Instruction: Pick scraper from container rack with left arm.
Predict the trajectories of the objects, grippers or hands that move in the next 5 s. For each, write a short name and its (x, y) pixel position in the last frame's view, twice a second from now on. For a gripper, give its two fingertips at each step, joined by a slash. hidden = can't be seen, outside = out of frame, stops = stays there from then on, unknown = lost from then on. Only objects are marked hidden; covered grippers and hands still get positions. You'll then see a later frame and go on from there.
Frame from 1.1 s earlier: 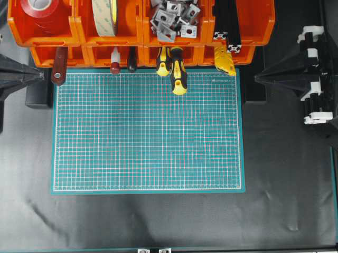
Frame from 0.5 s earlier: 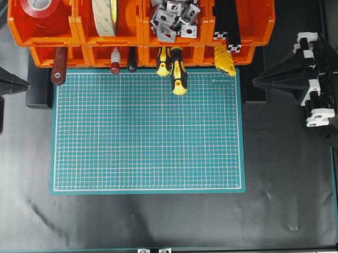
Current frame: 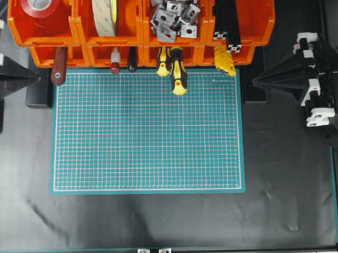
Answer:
scraper with wooden handle: (62, 42) (62, 42) (62, 42) (62, 42) (62, 42) (62, 42) (64, 42) (56, 60) (95, 86) (136, 113) (164, 123)
robot's left gripper: (39, 74)/(39, 78) (54, 85)/(55, 88) (67, 102)/(68, 105) (59, 71)/(64, 108) (57, 56)/(62, 92) (59, 54)/(64, 89) (62, 62)/(65, 81) (41, 82)/(44, 94) (58, 149)/(57, 160) (138, 157)/(133, 164) (156, 136)/(150, 143)
robot's right gripper: (256, 83)/(256, 78) (256, 85)/(256, 80) (257, 83)/(257, 78) (258, 85)/(257, 80) (258, 85)/(258, 80) (259, 84)/(258, 79) (259, 85)/(258, 80) (258, 86)/(258, 81) (259, 86)/(258, 81) (265, 85)/(264, 81) (265, 85)/(264, 81)

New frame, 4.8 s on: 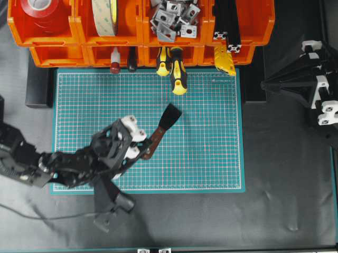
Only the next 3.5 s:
scraper with wooden handle: (162, 130) (163, 124) (162, 125) (160, 125) (158, 129) (155, 137) stops
robot's left gripper: (153, 143)/(148, 150) (160, 132)/(155, 139) (163, 124)/(147, 151) (132, 112)/(136, 149) (119, 125)/(130, 160) (89, 120)/(96, 158) (25, 88)/(17, 135) outside
robot's right gripper: (265, 86)/(264, 81) (264, 82)/(263, 77) (263, 80)/(263, 76) (263, 79)/(262, 75) (261, 79)/(260, 75) (261, 80)/(261, 76) (268, 76)/(267, 71) (277, 71)/(276, 67)

